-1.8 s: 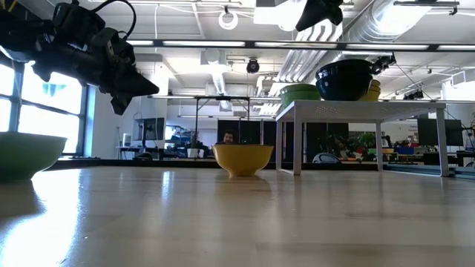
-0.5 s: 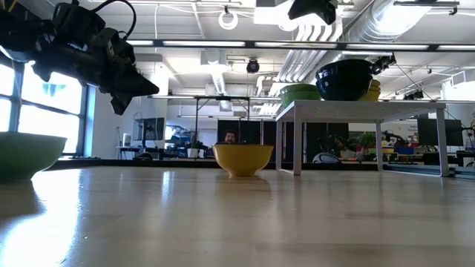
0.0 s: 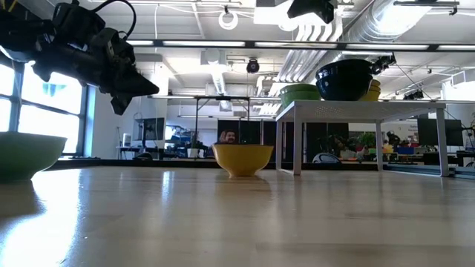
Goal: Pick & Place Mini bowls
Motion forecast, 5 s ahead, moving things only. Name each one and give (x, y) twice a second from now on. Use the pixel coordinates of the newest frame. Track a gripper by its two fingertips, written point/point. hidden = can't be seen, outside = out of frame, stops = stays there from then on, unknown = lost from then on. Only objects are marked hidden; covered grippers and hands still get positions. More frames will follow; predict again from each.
green mini bowl: hidden hidden hidden hidden hidden hidden hidden (231, 131) (207, 74) (204, 87) (225, 98)
robot's left gripper: (159, 79)/(159, 79) (162, 74)/(162, 74) (177, 77)/(177, 77) (206, 106)/(212, 102) (214, 131)/(223, 125) (214, 140)/(223, 136) (217, 154)/(223, 151) (218, 127)/(219, 127) (199, 79)/(199, 79) (191, 97)/(191, 97) (213, 103)/(213, 102)
robot's right gripper: (287, 15)/(288, 17) (286, 15)/(286, 16) (286, 16)/(287, 17) (286, 15)/(286, 16) (286, 15)/(286, 16) (286, 16)/(287, 17) (286, 15)/(286, 16) (286, 15)/(286, 16) (283, 6)/(283, 6) outside outside

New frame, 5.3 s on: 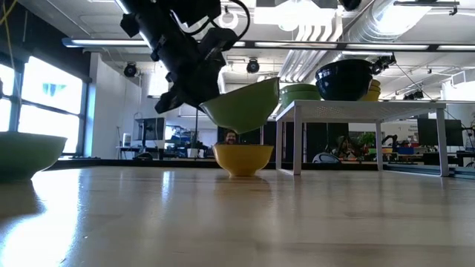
green mini bowl: (242, 106) (244, 121) (240, 148) (239, 155) (238, 160) stops
robot's left gripper: (225, 104)/(225, 103) (223, 115)/(224, 115) (216, 139)/(217, 138) (211, 148)/(213, 146) (202, 143)/(219, 134) (215, 65)/(224, 56) (212, 32)/(212, 32) (179, 36)/(179, 36) (167, 42)/(167, 42) (152, 51)/(152, 51) (146, 56)/(146, 56)
robot's right gripper: outside outside outside outside outside outside outside (304, 16)/(304, 16) (289, 12)/(289, 17) (275, 82)/(266, 87) (271, 157)/(260, 151)

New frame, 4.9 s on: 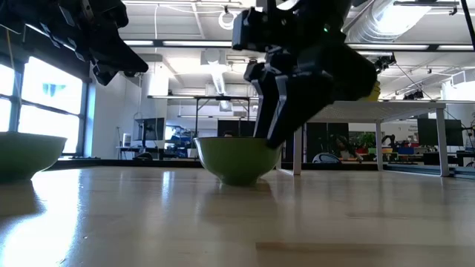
green mini bowl: (238, 160) (241, 159) (259, 120) (277, 81) (292, 68) (298, 84) (299, 87) (299, 92) stops
robot's left gripper: (147, 54)/(147, 54) (141, 60)/(141, 60) (143, 48)/(143, 48) (141, 49)/(141, 49) (142, 52)/(142, 52) (143, 55)/(143, 55) (143, 55)/(143, 55) (143, 54)/(143, 54) (143, 56)/(143, 56) (123, 68)/(123, 68) (55, 102)/(56, 99)
robot's right gripper: (268, 145)/(257, 140) (257, 172)/(255, 170) (224, 46)/(224, 46) (263, 28)/(263, 29) (288, 68)/(288, 68) (293, 90)/(294, 90) (293, 90)/(294, 90) (293, 76)/(296, 77) (286, 60)/(287, 60) (240, 27)/(240, 27) (249, 9)/(249, 9)

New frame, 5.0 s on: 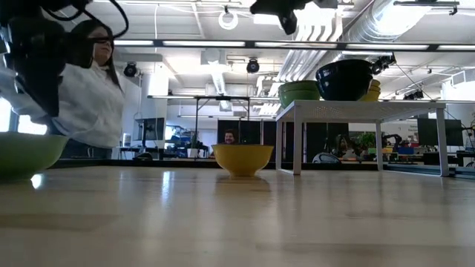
green mini bowl: (24, 156) (24, 156) (33, 153) (82, 125) (172, 118) (257, 129) (257, 140) (256, 151) (256, 160) stops
robot's left gripper: (55, 102)/(56, 99) (57, 129)/(53, 121) (53, 144)/(50, 140) (83, 122)/(83, 122) (165, 121)/(165, 120) (233, 125)/(233, 124) (231, 140)/(234, 139) (223, 124)/(235, 114) (217, 60)/(218, 59) (193, 44)/(193, 43) (157, 49)/(157, 49)
robot's right gripper: (249, 9)/(249, 9) outside outside outside outside outside outside outside outside (301, 5)/(301, 8) (302, 95)/(297, 103)

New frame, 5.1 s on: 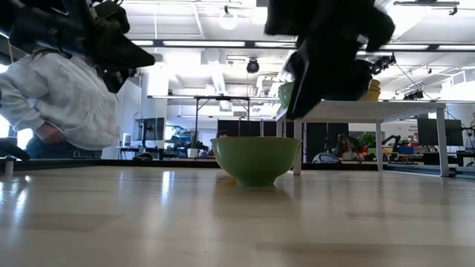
green mini bowl: (256, 160) (255, 160) (252, 119) (261, 49) (283, 57) (296, 76) (298, 82) (299, 87) stops
robot's left gripper: (154, 46)/(154, 46) (143, 59)/(143, 59) (141, 59)/(141, 59) (145, 57)/(145, 57) (146, 61)/(146, 61) (146, 69)/(146, 69) (145, 71)/(145, 71) (144, 73)/(144, 73) (144, 72)/(144, 72) (145, 68)/(145, 68) (142, 65)/(142, 65)
robot's right gripper: (296, 115)/(290, 118) (278, 175)/(268, 167) (261, 142)/(260, 141) (244, 26)/(244, 26) (287, 61)/(287, 61) (290, 80)/(290, 80) (292, 81)/(293, 81) (289, 70)/(291, 72) (270, 49)/(270, 49) (227, 61)/(233, 69) (240, 103)/(268, 114)

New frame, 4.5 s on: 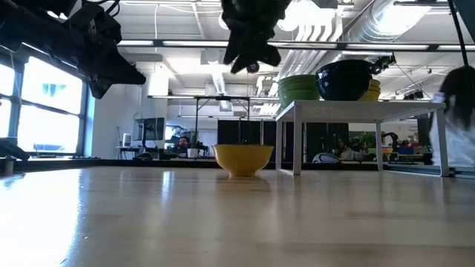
yellow mini bowl: (243, 159) (243, 159) (243, 159) (244, 147) (248, 87) (280, 44) (337, 44) (355, 68) (360, 84) stops
robot's left gripper: (145, 68)/(145, 68) (142, 65)/(142, 65) (136, 64)/(136, 64) (137, 64)/(137, 64) (138, 64)/(138, 64) (140, 64)/(140, 64) stops
robot's right gripper: (227, 61)/(233, 69) (240, 103)/(268, 114) (259, 144)/(280, 152) (261, 157)/(269, 160) (259, 135)/(260, 135) (291, 40)/(292, 41) (355, 45)/(356, 45) (376, 72)/(377, 72) (371, 83)/(373, 83) (367, 77)/(375, 79) (369, 77)/(371, 77)

